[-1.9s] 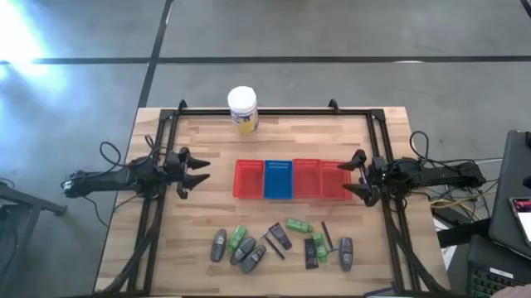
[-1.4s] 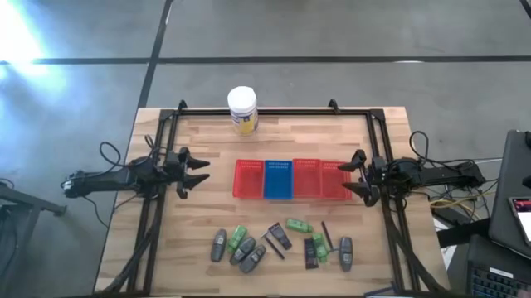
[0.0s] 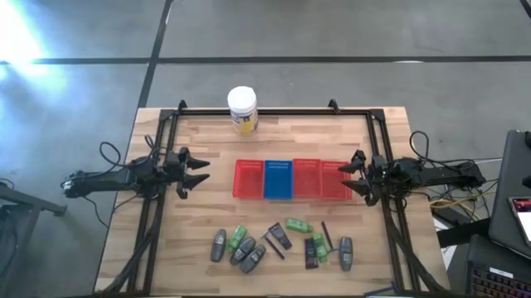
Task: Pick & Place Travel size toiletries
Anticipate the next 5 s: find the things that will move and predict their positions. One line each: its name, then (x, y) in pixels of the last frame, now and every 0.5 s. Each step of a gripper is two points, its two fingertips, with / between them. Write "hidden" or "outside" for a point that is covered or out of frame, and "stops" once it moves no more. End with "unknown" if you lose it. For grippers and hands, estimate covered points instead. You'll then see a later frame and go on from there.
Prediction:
gray deodorant bottle: (346, 253) (346, 253) (346, 253) (346, 253) (346, 253) (348, 254) (352, 257) (334, 206) (339, 179) stops
robot's right gripper: (341, 182)/(337, 170) (344, 178)/(336, 179) (332, 195)/(335, 202) (346, 236)/(363, 234) (338, 254)/(358, 251) (341, 253)/(357, 249) (345, 254)/(355, 251) (332, 199)/(341, 198) (333, 177)/(342, 175) (330, 177)/(344, 172) (332, 201)/(347, 193)

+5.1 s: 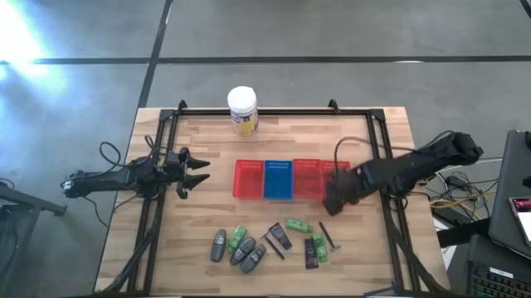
black disposable razor: (329, 237) (329, 237) (328, 237) (328, 237) hidden hidden (311, 201) (287, 190) (264, 180) (249, 166) (246, 163)
robot's left gripper: (210, 165)/(210, 176) (210, 165)/(210, 176) (210, 165)/(210, 176) (210, 165)/(210, 176) (210, 165)/(210, 176) (210, 165)/(210, 176) (208, 159)/(206, 162) (211, 161)/(209, 160) (222, 159)/(220, 166) (237, 152)/(235, 158) (248, 150)/(247, 156)
robot's right gripper: (333, 209)/(348, 201) (331, 240)/(344, 230) (328, 244)/(338, 235) (329, 240)/(333, 237) (327, 236)/(328, 235) (326, 222)/(327, 221) (314, 208)/(315, 207) (297, 205)/(298, 203) (266, 186)/(267, 185) (250, 173)/(251, 172) (247, 171)/(248, 170)

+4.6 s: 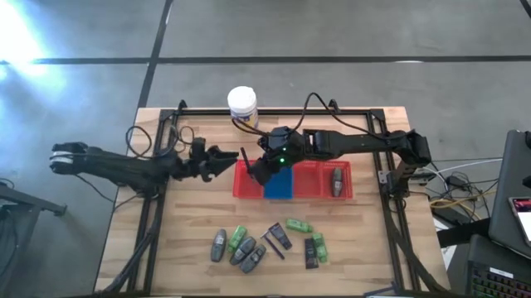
black disposable razor: (246, 163) (246, 163) (246, 163) (245, 166) (241, 175) (242, 170) (246, 176) (249, 178) (251, 183) stops
robot's left gripper: (239, 153)/(237, 158) (249, 151)/(248, 156) (251, 154)/(250, 157) (251, 158)/(251, 158) (244, 168)/(245, 168) (246, 163)/(247, 164) (250, 171)/(252, 171) (251, 175)/(253, 176) (249, 174)/(254, 175) (252, 172)/(255, 175) (221, 210)/(224, 215)
robot's right gripper: (248, 172)/(249, 171) (247, 171)/(248, 170) (247, 171)/(248, 170) (249, 170)/(250, 169) (262, 170)/(270, 165) (262, 169)/(273, 162) (272, 168)/(285, 159) (271, 168)/(285, 157) (272, 168)/(285, 157) (278, 172)/(290, 162) (277, 173)/(292, 162)

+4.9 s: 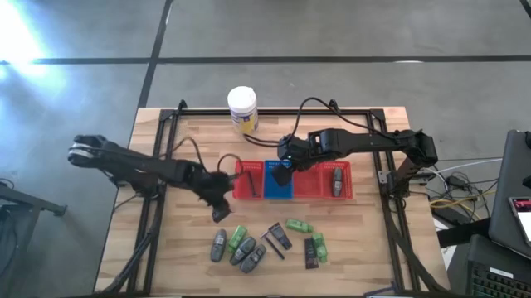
robot's left gripper: (228, 207)/(230, 212) (214, 218)/(222, 227) (207, 228)/(221, 235) (211, 236)/(226, 242) (212, 236)/(227, 239) (210, 239)/(224, 242) (219, 234)/(231, 241) (225, 234)/(212, 245) (230, 241)/(214, 245) (226, 243)/(211, 246) (220, 242)/(210, 249)
robot's right gripper: (277, 173)/(292, 162) (278, 173)/(292, 161) (296, 171)/(310, 157) stops

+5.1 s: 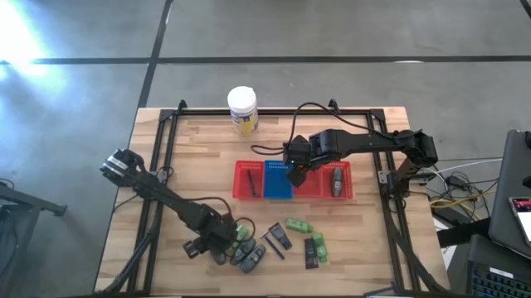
gray deodorant bottle: (217, 249) (217, 250) (222, 250) (226, 245) (231, 228) (241, 205) (260, 200) (273, 197) (277, 193) stops
robot's left gripper: (219, 244)/(209, 251) (221, 245)/(209, 254) (222, 245)/(212, 253) (221, 242)/(215, 252) (221, 215)/(223, 226) (240, 199)/(242, 209) (260, 195)/(260, 206) (271, 195)/(271, 206) (276, 190)/(277, 201) stops
robot's right gripper: (297, 169)/(309, 158) (297, 170)/(309, 157) (296, 170)/(310, 156) (297, 177)/(309, 165) (298, 177)/(308, 165) (283, 194)/(283, 180) (280, 193)/(279, 175) (286, 204)/(283, 180) (282, 205)/(279, 183) (279, 203)/(277, 185) (278, 197)/(277, 184)

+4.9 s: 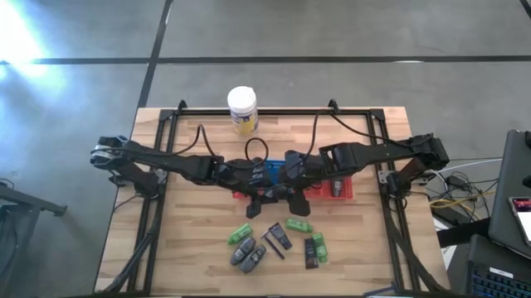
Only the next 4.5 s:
gray deodorant bottle: (277, 193) (279, 191) (304, 173) (339, 175) (334, 179) (331, 181) stops
robot's left gripper: (277, 188)/(277, 200) (277, 189)/(277, 200) (266, 187)/(268, 205) (257, 190)/(261, 209) (257, 189)/(261, 207) (255, 189)/(260, 207) (255, 189)/(260, 207) (234, 206)/(236, 225) (236, 218)/(242, 235) (241, 223)/(247, 241)
robot's right gripper: (278, 198)/(277, 183) (278, 194)/(278, 182) (296, 182)/(298, 170) (336, 167)/(345, 161) (336, 169)/(346, 166) (328, 172)/(338, 168) (326, 174)/(341, 168) (325, 182)/(339, 171) stops

